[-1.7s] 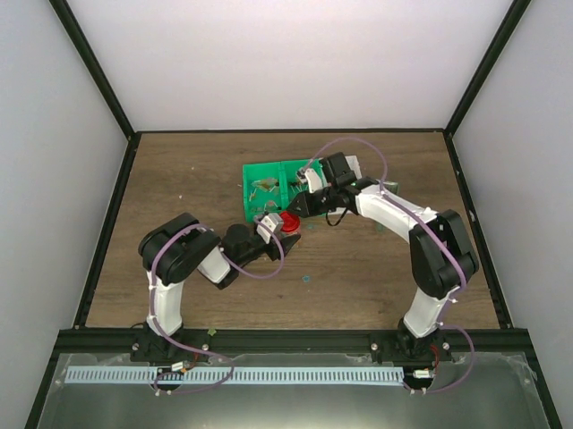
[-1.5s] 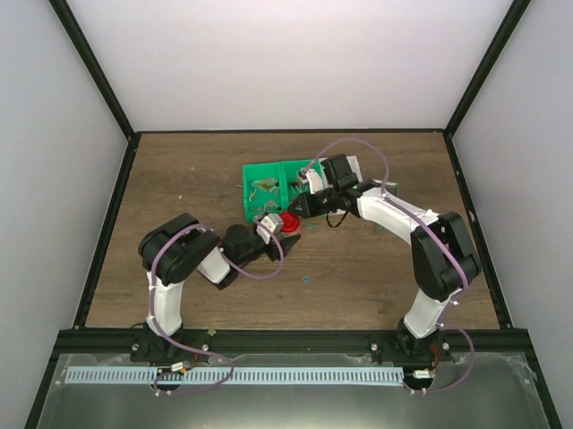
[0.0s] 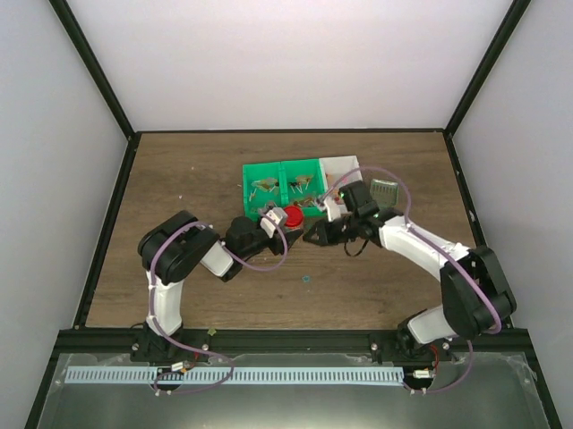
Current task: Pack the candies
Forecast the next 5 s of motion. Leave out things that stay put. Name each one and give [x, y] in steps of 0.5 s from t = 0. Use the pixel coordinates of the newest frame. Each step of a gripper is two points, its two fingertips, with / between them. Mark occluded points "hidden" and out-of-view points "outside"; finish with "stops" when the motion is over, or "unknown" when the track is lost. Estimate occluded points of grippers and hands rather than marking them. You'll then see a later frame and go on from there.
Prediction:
robot's left gripper: [289, 218]/[301, 232] [288, 219]/[301, 233] [288, 218]/[301, 232] [288, 218]/[300, 232] [288, 218]/[301, 232] [289, 218]/[301, 232] [291, 216]/[302, 230] [286, 217]/[300, 232] [271, 228]/[291, 248] [253, 205]/[278, 224] [185, 191]/[217, 193]
robot's right gripper: [304, 240]/[305, 239] [296, 210]/[303, 210] [294, 210]/[298, 209] [290, 208]/[297, 207] [293, 204]/[294, 203] [295, 208]/[295, 208] [299, 238]/[299, 238] [312, 240]/[312, 240] [326, 214]/[331, 215] [357, 194]/[382, 196] [386, 194]/[418, 199]

